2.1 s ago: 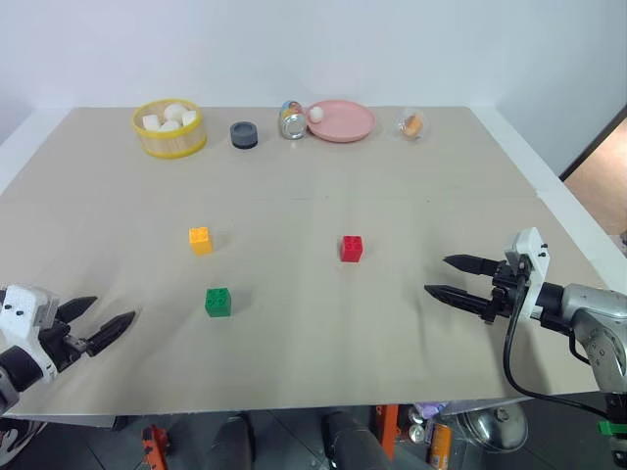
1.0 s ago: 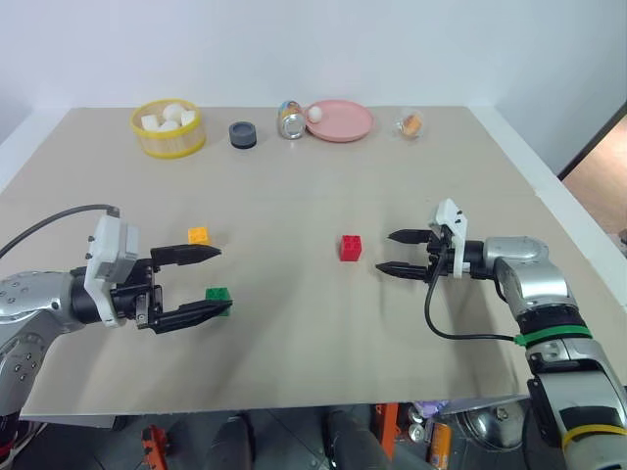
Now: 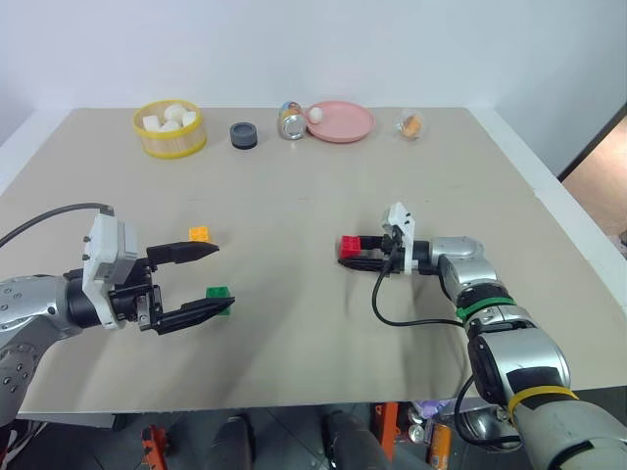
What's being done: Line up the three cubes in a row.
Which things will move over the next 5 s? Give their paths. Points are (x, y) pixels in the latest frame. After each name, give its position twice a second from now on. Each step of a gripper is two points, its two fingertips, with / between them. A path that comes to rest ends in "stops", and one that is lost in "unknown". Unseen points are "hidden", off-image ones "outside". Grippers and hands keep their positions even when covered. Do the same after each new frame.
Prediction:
red toy brick: (350, 248) (366, 246) (367, 297) (363, 298) (360, 298) (362, 298) stops
left gripper: (219, 248)/(236, 299) (225, 243)/(239, 294) (244, 257)/(251, 309) (240, 254)/(248, 306) (234, 250)/(244, 301) (233, 246)/(244, 295) (215, 254)/(228, 298) (174, 286)/(192, 325) (170, 301)/(187, 341) (190, 300)/(202, 336) (209, 297)/(218, 325)
right gripper: (349, 241)/(337, 260) (367, 240)/(357, 257) (366, 286)/(359, 310) (362, 287)/(355, 311) (359, 286)/(353, 310) (359, 282)/(360, 315) (392, 275)/(395, 309) (404, 211)/(401, 238) (385, 185)/(381, 211) (380, 197)/(378, 225) (384, 202)/(381, 232)

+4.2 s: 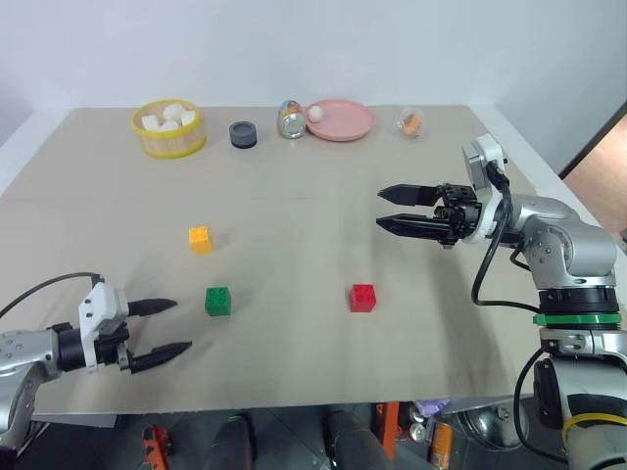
green toy brick: (218, 302) (222, 300) (227, 299) (237, 297) (272, 293) (299, 295) (311, 302) (319, 301) (310, 292) (318, 296) (318, 296)
yellow toy brick: (200, 240) (203, 239) (206, 238) (210, 237) stops
left gripper: (178, 303)/(193, 343) (198, 299)/(208, 332) (217, 296)/(224, 320) (238, 292)/(242, 310) (272, 287)/(275, 307) (299, 288)/(301, 309) (311, 295)/(313, 315) (319, 295)/(321, 315) (311, 286)/(313, 305) (318, 290)/(321, 308) (318, 291)/(321, 310)
right gripper: (377, 194)/(375, 220) (381, 199)/(379, 227) (386, 204)/(383, 234) (391, 218)/(388, 250) (400, 253)/(398, 292) (405, 263)/(403, 307) (401, 258)/(397, 301) (398, 256)/(395, 299) stops

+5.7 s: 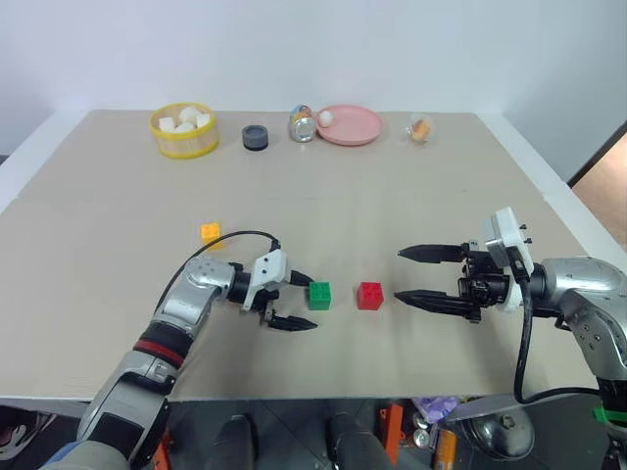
red toy brick: (370, 296) (362, 295) (364, 295) (364, 295) (371, 295) (377, 298) (382, 301) (381, 300) (378, 301) stops
yellow toy brick: (212, 236) (204, 238) (205, 238) (205, 238) (217, 234) (221, 234) (226, 234) (231, 236) (259, 257) (267, 276) (269, 284)
left gripper: (316, 283)/(318, 326) (247, 264)/(258, 303) (195, 258)/(224, 286) (170, 245)/(206, 264) (190, 231)/(219, 253) (204, 229)/(233, 251) (218, 226)/(247, 250) (228, 230)/(245, 246) (259, 254)/(270, 273) (266, 269)/(279, 288) (269, 278)/(282, 297)
right gripper: (397, 253)/(393, 294) (398, 249)/(395, 289) (393, 232)/(389, 273) (383, 227)/(382, 268) (380, 228)/(377, 270) (381, 227)/(379, 270) (382, 226)/(380, 269) (384, 224)/(381, 265) (381, 222)/(378, 264) (386, 230)/(384, 273) (384, 227)/(382, 270)

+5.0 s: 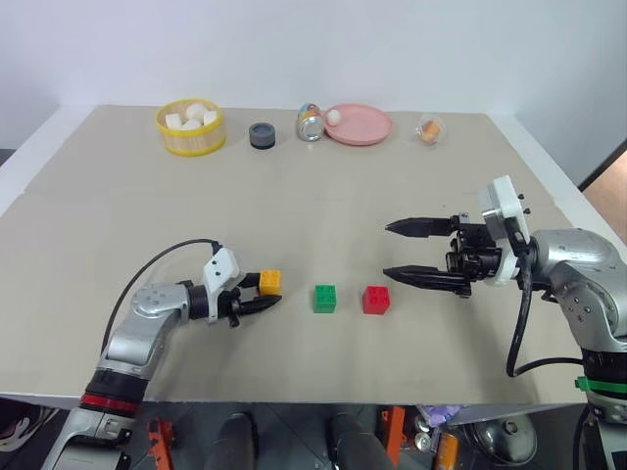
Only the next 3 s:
yellow toy brick: (269, 284) (265, 289) (266, 296) (266, 296) (265, 298) (264, 299) (259, 300)
left gripper: (269, 278)/(282, 297) (265, 284)/(278, 304) (266, 290)/(280, 309) (266, 290)/(280, 309) (269, 284)/(283, 319) (255, 283)/(269, 321) (204, 290)/(220, 328)
right gripper: (384, 227)/(382, 270) (385, 236)/(384, 280) (386, 241)/(385, 284) (386, 241)/(384, 284) (385, 238)/(384, 280) stops

